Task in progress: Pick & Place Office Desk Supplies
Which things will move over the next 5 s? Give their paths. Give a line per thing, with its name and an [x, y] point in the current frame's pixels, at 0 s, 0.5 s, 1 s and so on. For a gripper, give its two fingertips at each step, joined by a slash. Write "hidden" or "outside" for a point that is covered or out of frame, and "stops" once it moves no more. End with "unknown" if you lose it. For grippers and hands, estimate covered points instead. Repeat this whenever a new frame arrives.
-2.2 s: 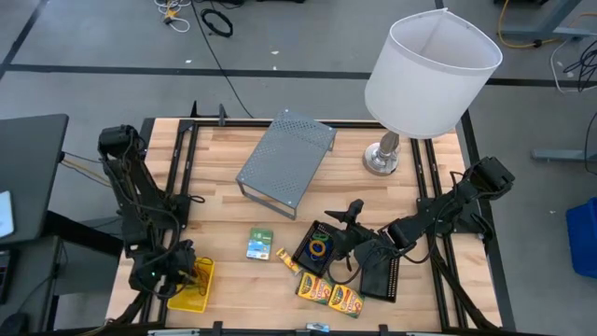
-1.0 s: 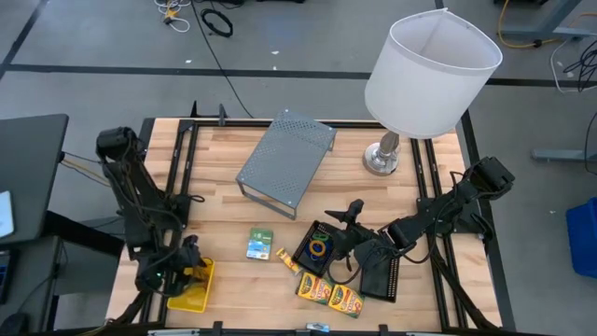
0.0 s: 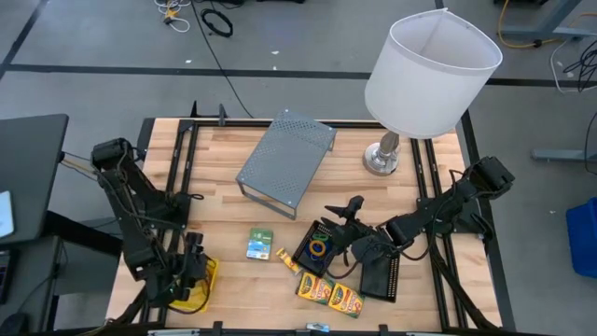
robot's left gripper: [212, 260]/[208, 275] [243, 277]/[238, 294] [257, 261]/[252, 276] [250, 231]/[247, 246] [251, 216]/[248, 230] [255, 203]/[252, 216] [255, 194]/[252, 208] [242, 201]/[239, 216] [239, 213]/[235, 226] [238, 223]/[233, 234] [240, 210]/[238, 221]
robot's right gripper: [321, 218]/[325, 207] [319, 218]/[322, 206] [318, 219]/[322, 208] [318, 216]/[321, 205] [313, 211]/[316, 199] [311, 218]/[313, 206] [311, 221]/[312, 209] [311, 221]/[312, 209] [308, 225]/[309, 213] [306, 233]/[306, 220] [313, 244]/[313, 231]

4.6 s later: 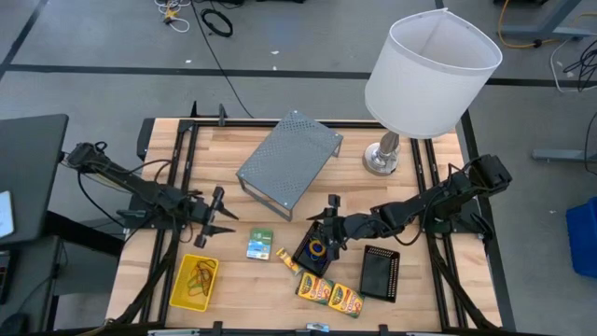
yellow crayon box: [346, 301] [346, 301] [346, 301] [346, 301] [346, 301] [346, 302] [347, 306] [345, 312] [341, 315] [343, 305] [349, 289]
robot's left gripper: [240, 220]/[236, 231] [241, 206]/[239, 218] stops
robot's right gripper: [306, 233]/[307, 220] [317, 246]/[316, 234] [332, 263]/[330, 250] [344, 303]/[342, 291] [341, 293]/[340, 281] [342, 296]/[341, 285] [339, 296]/[339, 292] [341, 303]/[341, 302] [334, 304]/[334, 303] [332, 296]/[332, 295] [351, 275]/[352, 274]

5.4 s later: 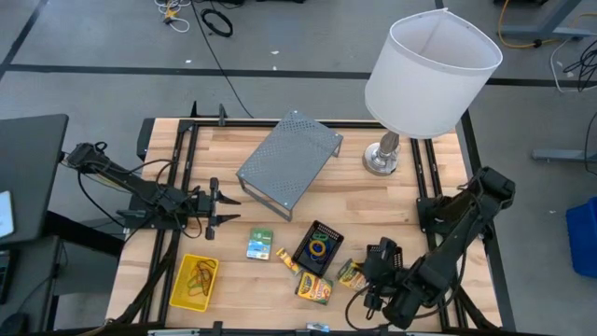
yellow crayon box: [354, 276] [364, 269] [375, 261] [378, 255] [374, 246] [370, 238] [367, 236] stops
black plastic basket: [383, 273] [384, 272] [385, 272] [385, 268] [383, 261] [381, 255] [378, 253] [375, 251] stops
robot's right gripper: [356, 267]/[356, 266] [380, 253]/[381, 252] [383, 250]/[384, 249] [383, 247]/[383, 246] [378, 237]/[379, 236] [375, 231]/[375, 230] [373, 228]/[373, 227] [370, 230]/[372, 227] [368, 234]/[374, 223] [366, 237]/[372, 226] [353, 253]/[358, 240]

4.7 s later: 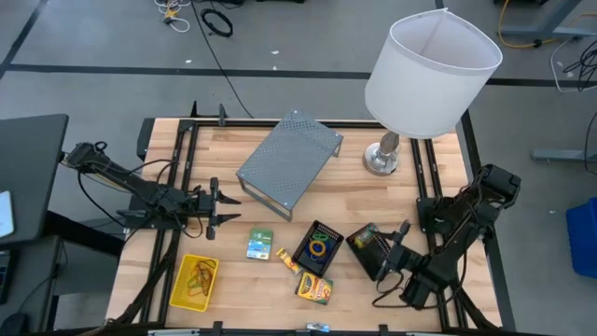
green and blue box: [259, 244] [259, 244] [259, 244] [259, 244] [260, 243] [265, 241] [268, 243] [271, 245] [289, 235] [299, 232] [302, 231]
robot's left gripper: [242, 204]/[242, 215] [242, 210]/[240, 221] [245, 224]/[241, 235] [252, 249]/[248, 260] [257, 248]/[254, 257] [257, 252]/[257, 253] [258, 260]/[257, 260] [265, 249]/[265, 249] [284, 234]/[284, 234] [290, 229]/[290, 229] [293, 230]/[293, 230]
robot's right gripper: [362, 242]/[368, 230] [345, 259]/[348, 246] [331, 263]/[332, 250] [332, 262]/[334, 248] [334, 261]/[335, 247] [336, 263]/[337, 249] [335, 264]/[336, 251] [324, 259]/[327, 243] [310, 259]/[312, 242] [307, 247]/[310, 231] [302, 239]/[306, 224]

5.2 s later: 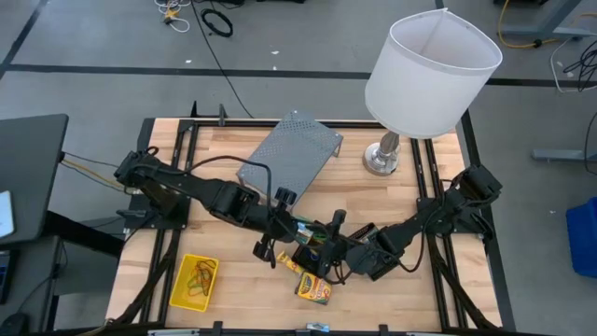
green and blue box: [303, 231] [302, 231] [309, 243] [336, 257] [371, 250] [382, 257] [380, 248] [374, 242] [372, 241] [372, 244] [373, 251]
robot's left gripper: [294, 229]/[294, 229] [296, 231]/[294, 235] [274, 235]/[270, 242] [267, 238]/[264, 245] stops
robot's right gripper: [302, 236]/[305, 226] [303, 234]/[305, 229] [309, 247]/[310, 242] [344, 264]/[343, 257] [381, 254]/[381, 248] [390, 263]/[390, 258] [386, 250]/[386, 245] [377, 249]/[377, 244] [371, 242]/[371, 235] [369, 248]/[368, 236] [366, 248]/[366, 235]

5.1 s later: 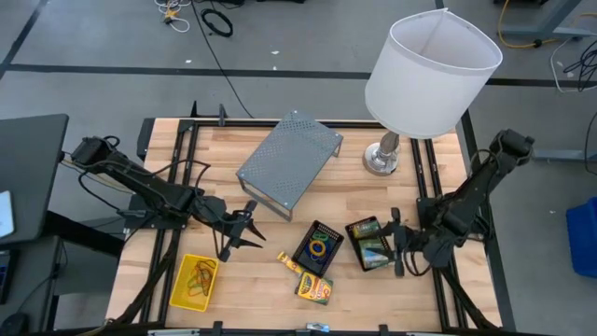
yellow crayon box: [365, 228] [365, 228] [365, 228] [364, 226] [363, 223] [361, 220] [361, 218] [361, 216] [361, 214] stops
green and blue box: [373, 252] [373, 252] [373, 252] [372, 250] [371, 245] [369, 241] [368, 238] [368, 236] [368, 234] [367, 230] [365, 226]
black plastic basket: [369, 244] [369, 244] [369, 244] [369, 242] [368, 239] [367, 235] [366, 234] [366, 234] [365, 232] [364, 228] [363, 224]
robot's right gripper: [366, 249]/[365, 237] [366, 272]/[366, 271] [381, 279]/[381, 279] [386, 273]/[386, 273] [383, 267]/[383, 267] [377, 252]/[377, 252] [370, 230]/[370, 230] [369, 221]/[369, 221] [366, 236]/[366, 236] [366, 236]/[366, 236] [364, 227]/[364, 227]

